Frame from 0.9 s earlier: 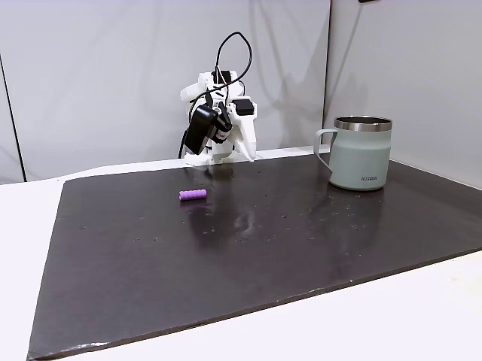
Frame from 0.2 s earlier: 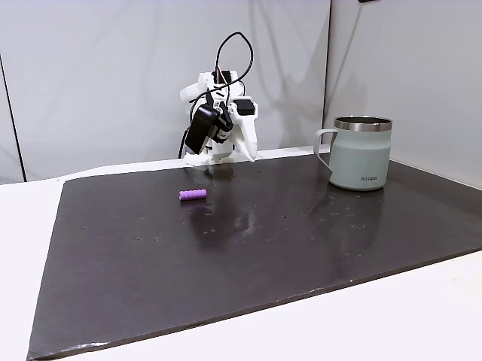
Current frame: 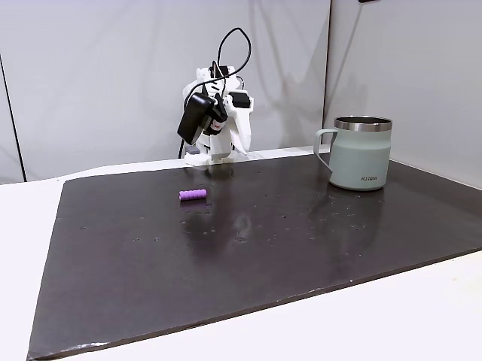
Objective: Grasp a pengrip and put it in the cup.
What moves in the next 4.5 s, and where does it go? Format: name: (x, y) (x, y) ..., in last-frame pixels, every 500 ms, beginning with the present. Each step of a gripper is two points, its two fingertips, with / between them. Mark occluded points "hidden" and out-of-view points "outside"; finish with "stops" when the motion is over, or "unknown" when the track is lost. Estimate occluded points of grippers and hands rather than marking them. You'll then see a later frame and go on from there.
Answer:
purple pen grip: (193, 195) (193, 195) (193, 195) (193, 195) (193, 195) (192, 194) (193, 188) (218, 168) (280, 137) (342, 106)
white robot gripper: (247, 153)/(245, 154) (235, 149)/(233, 152) (224, 168)/(221, 169) (211, 179)/(207, 177) (198, 183)/(194, 181) (196, 194)/(191, 188) (195, 189)/(192, 184) (221, 170)/(218, 165) (284, 137)/(278, 135) (347, 105)/(339, 105)

